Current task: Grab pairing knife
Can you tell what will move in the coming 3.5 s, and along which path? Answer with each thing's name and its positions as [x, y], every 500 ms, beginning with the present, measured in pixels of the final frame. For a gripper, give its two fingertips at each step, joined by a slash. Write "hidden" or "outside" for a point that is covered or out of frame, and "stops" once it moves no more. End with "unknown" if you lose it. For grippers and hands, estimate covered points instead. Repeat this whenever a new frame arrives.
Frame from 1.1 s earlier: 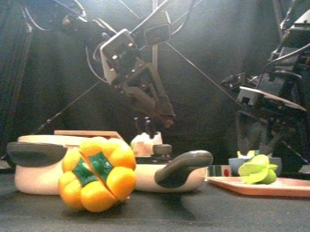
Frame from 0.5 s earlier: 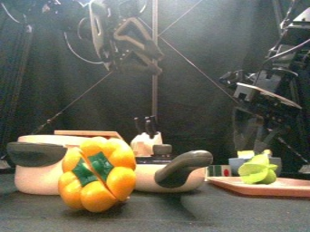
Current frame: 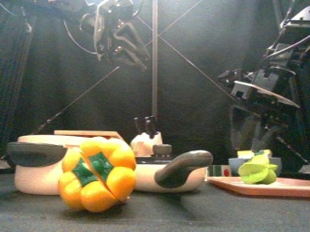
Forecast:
robot's left gripper: [147, 61]/[151, 42] [138, 89]/[146, 79] [133, 104]/[145, 101] [139, 111]/[156, 108] [141, 119]/[159, 118] [142, 124]/[162, 124] stops

